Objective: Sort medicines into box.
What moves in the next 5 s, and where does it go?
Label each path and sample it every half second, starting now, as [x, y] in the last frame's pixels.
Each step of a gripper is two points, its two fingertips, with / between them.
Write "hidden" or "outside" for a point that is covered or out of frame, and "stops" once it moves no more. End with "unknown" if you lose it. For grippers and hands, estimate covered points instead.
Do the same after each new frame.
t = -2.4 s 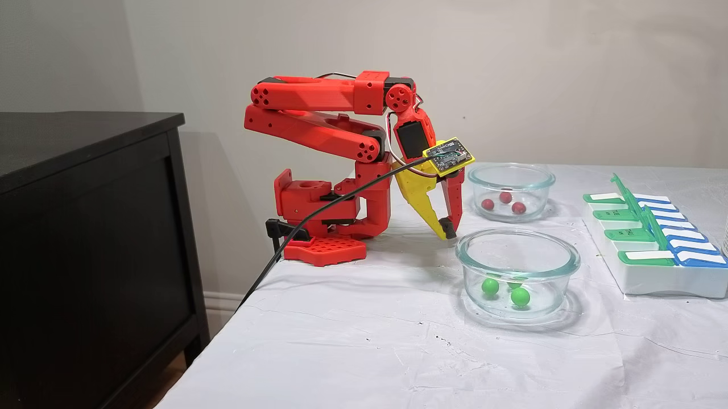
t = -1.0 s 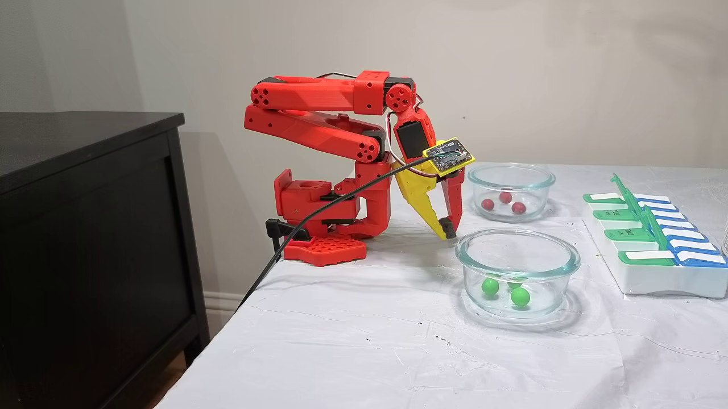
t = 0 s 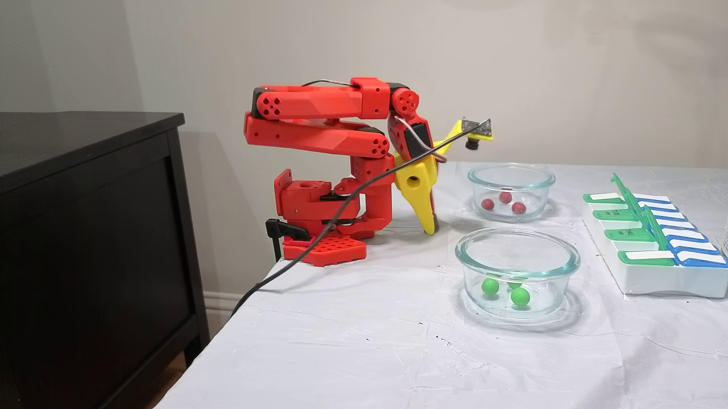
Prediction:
robot gripper: [431, 234]/[436, 229] [455, 200]/[461, 195] [486, 155]/[493, 148] [507, 133]/[514, 127] [506, 140]/[514, 137] [506, 152]/[518, 148] [502, 168]/[517, 163] [490, 187]/[505, 183] [489, 193]/[507, 187] [495, 193]/[512, 186] [493, 202]/[510, 195]

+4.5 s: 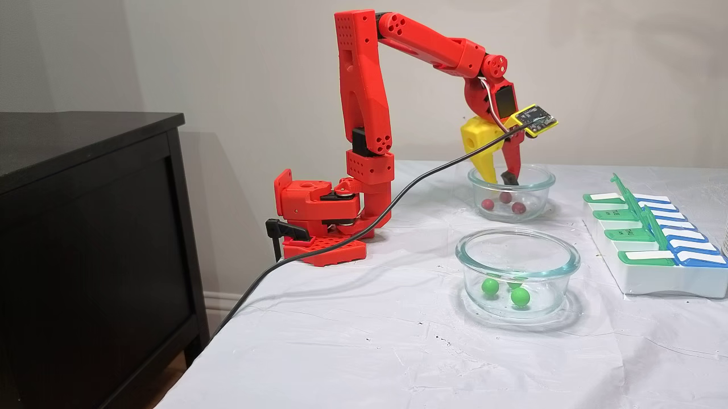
red ball: [505, 198] [500, 198] [499, 198] [499, 197] [498, 197] [497, 193] [508, 176] [557, 166] [588, 167] [589, 181] [597, 188]
robot gripper: [495, 193]/[512, 186] [493, 202]/[510, 195] [494, 201]/[508, 195] [491, 201]/[506, 195] [491, 201]/[506, 196] [491, 198]/[504, 194] [501, 181]/[514, 179] [549, 172]/[565, 167] [580, 172]/[597, 165] [581, 186]/[598, 180] [589, 194]/[606, 187]

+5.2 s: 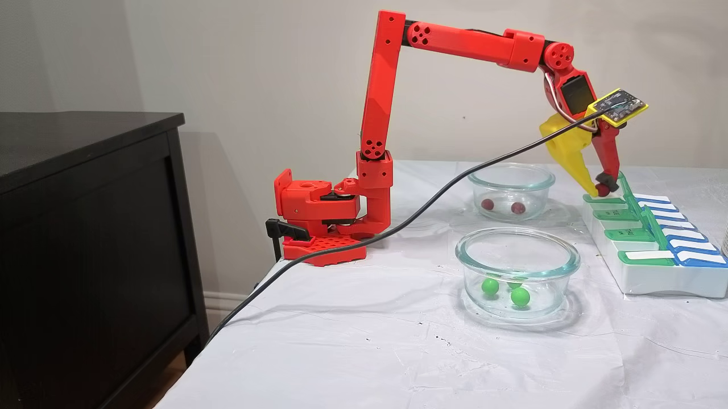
red ball: [603, 190] [605, 209] hidden hidden hidden hidden hidden hidden hidden hidden hidden
robot gripper: [596, 197]/[613, 189] [591, 204]/[619, 193] [565, 203]/[581, 198] [532, 175]/[541, 173] [495, 162]/[504, 162] [483, 182]/[500, 182] [483, 185]/[503, 185] [484, 198]/[503, 195] [487, 207]/[506, 203] stops

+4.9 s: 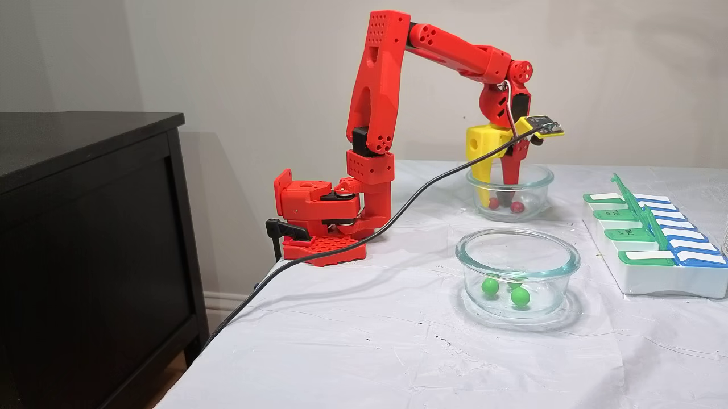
red ball: [493, 203] [494, 203] [500, 198] [542, 161] [575, 156] [602, 178] [601, 212] [623, 211] hidden hidden hidden
robot gripper: [485, 208]/[504, 204] [485, 209]/[502, 205] [491, 204]/[507, 201] [533, 169]/[550, 163] [567, 164]/[585, 157] [594, 187]/[614, 178] [592, 220]/[611, 213] [613, 221]/[634, 211] [607, 224]/[636, 209] [574, 185]/[590, 177] [544, 176]/[555, 172]

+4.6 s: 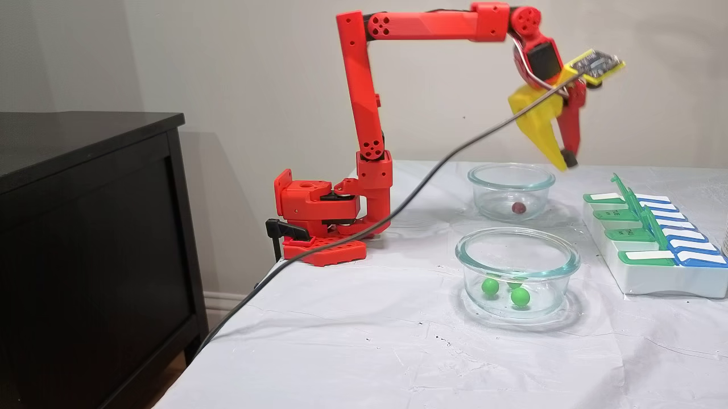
robot gripper: [563, 170]/[573, 166] [537, 178]/[548, 174] [512, 186]/[522, 183] [505, 196]/[519, 192] [511, 209]/[530, 202] [518, 211]/[536, 204] [523, 211]/[537, 203] [524, 211]/[537, 201] [523, 211]/[535, 194] [526, 205]/[536, 187] [530, 207]/[538, 192]

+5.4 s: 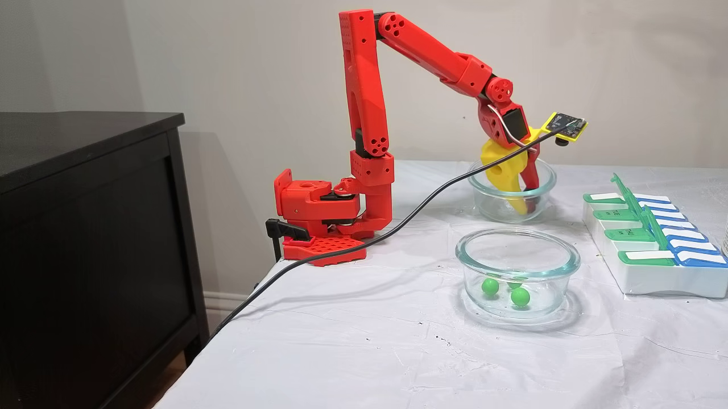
red ball: [529, 208] [529, 207] [513, 202] [501, 198] [501, 197] [498, 197] [493, 197] [493, 197] [489, 197] [490, 197] [495, 178]
robot gripper: [524, 215]/[532, 208] [531, 214]/[537, 204] [524, 194]/[531, 187] [516, 181]/[525, 176] [500, 193]/[517, 185] [491, 200]/[511, 193] [488, 202]/[505, 195] [486, 197]/[502, 190] [481, 202]/[498, 198] [482, 202]/[498, 198] [487, 183]/[502, 182]

